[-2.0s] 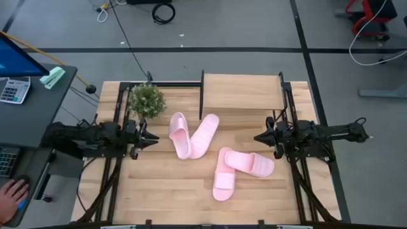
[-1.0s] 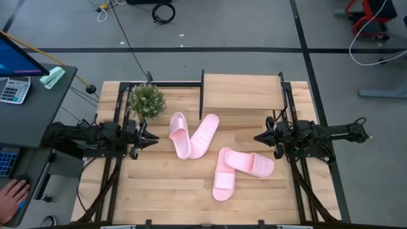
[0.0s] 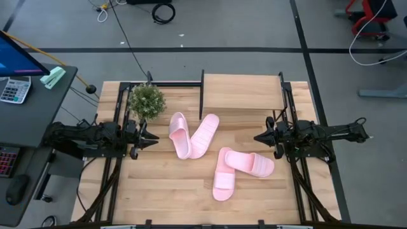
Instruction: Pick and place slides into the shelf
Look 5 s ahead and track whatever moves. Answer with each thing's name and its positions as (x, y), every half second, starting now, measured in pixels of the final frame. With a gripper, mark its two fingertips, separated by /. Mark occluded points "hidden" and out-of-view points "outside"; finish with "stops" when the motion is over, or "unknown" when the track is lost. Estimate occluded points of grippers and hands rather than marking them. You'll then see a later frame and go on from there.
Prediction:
robot's right gripper: (254, 139)/(253, 138) (254, 139)/(253, 138) (254, 139)/(253, 138) (254, 139)/(253, 138) (254, 139)/(253, 138) (254, 139)/(253, 138) (254, 139)/(253, 138) (254, 140)/(254, 140) (255, 144)/(255, 143) (254, 141)/(254, 141) (256, 128)/(256, 128)

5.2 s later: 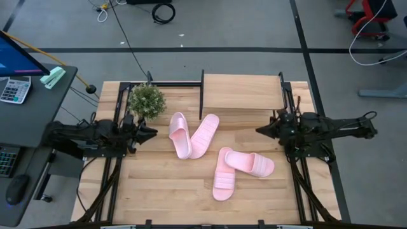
robot's left gripper: (158, 131)/(157, 134) (167, 124)/(166, 128) (179, 120)/(179, 125) (184, 118)/(185, 125) (183, 125)/(184, 131) (182, 116)/(184, 122) stops
robot's right gripper: (254, 132)/(254, 132) (251, 142)/(251, 142) (253, 133)/(252, 132) (254, 123)/(254, 120) (253, 126)/(253, 120) (263, 132)/(265, 128) (260, 136)/(263, 133) (266, 145)/(270, 142) (270, 163)/(275, 161) (264, 169)/(270, 169) (260, 165)/(270, 165)

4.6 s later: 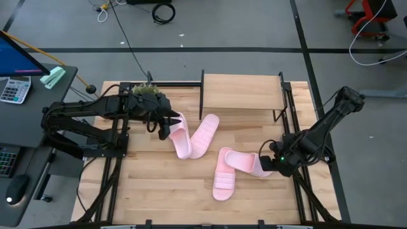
pink slide sandal: (250, 163) (250, 163) (248, 165) (242, 161) (237, 157) (246, 149) (260, 128) (264, 117) (262, 116) (252, 114) (242, 115)
robot's left gripper: (180, 115)/(182, 121) (180, 115)/(182, 121) (180, 116)/(182, 121) (180, 116)/(182, 121) (180, 116)/(182, 121) (180, 116)/(182, 120) (180, 116)/(182, 120) (196, 120)/(198, 125) (216, 120)/(218, 126) (224, 115)/(226, 123) (225, 116)/(227, 125)
robot's right gripper: (263, 169)/(271, 169) (259, 165)/(270, 165) (252, 167)/(262, 167) (244, 159)/(251, 160) (243, 155)/(246, 156) (252, 152)/(252, 152) (271, 125)/(271, 125) (271, 122)/(271, 122) (271, 118)/(271, 118) (262, 118)/(262, 117) (249, 117)/(248, 117)

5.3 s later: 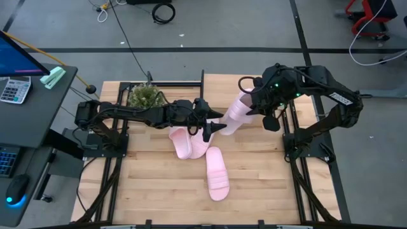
pink slide sandal: (237, 113) (234, 112) (233, 111) (235, 106) (236, 98) (231, 84) (264, 83) (263, 87) (261, 74) (267, 86) (268, 91)
robot's left gripper: (224, 116)/(227, 125) (225, 118)/(227, 125) (226, 120)/(227, 123) (227, 118)/(227, 121) (228, 114)/(229, 116) (228, 102)/(229, 102) (260, 101)/(261, 100) (264, 101)/(265, 100) (263, 89)/(264, 88) (267, 101)/(268, 99) (267, 109)/(269, 107)
robot's right gripper: (246, 114)/(246, 114) (243, 114)/(243, 113) (243, 115)/(243, 113) (247, 112)/(246, 99) (250, 91)/(253, 75) (264, 94)/(266, 78) (274, 100)/(276, 86) (285, 99)/(287, 85) stops

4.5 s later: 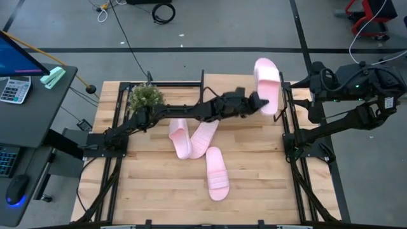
pink slide sandal: (267, 86) (268, 91) (268, 96) (267, 96) (264, 96) (262, 94) (260, 95) stops
robot's left gripper: (267, 101)/(268, 99) (267, 109)/(269, 107) (269, 111)/(270, 110) (266, 110)/(268, 108) (264, 110)/(266, 109) (262, 106)/(264, 104) (261, 107)/(265, 103) (261, 112)/(267, 106) (259, 116)/(266, 111) (260, 117)/(266, 112) (253, 114)/(261, 109)
robot's right gripper: (286, 101)/(287, 88) (285, 101)/(287, 88) (285, 104)/(286, 91) (284, 105)/(286, 92) (281, 108)/(282, 95) stops

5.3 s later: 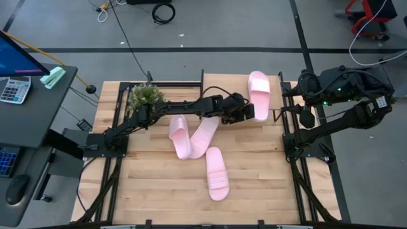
robot's left gripper: (244, 119)/(254, 116) (245, 114)/(255, 111) (238, 110)/(249, 107) (251, 109)/(255, 104) (199, 104)/(197, 100) (172, 107)/(168, 105) (174, 115)/(170, 114) (175, 118)/(171, 117) (170, 123)/(167, 121) (159, 120)/(155, 119) (160, 125)/(157, 125)
robot's right gripper: (280, 109)/(281, 96) (280, 109)/(281, 96) (279, 109)/(280, 97) (278, 109)/(280, 97) (274, 110)/(275, 98) (256, 113)/(258, 101) (234, 123)/(237, 112) (208, 134)/(211, 122) (197, 137)/(199, 126) (184, 140)/(185, 129) (179, 135)/(181, 125)

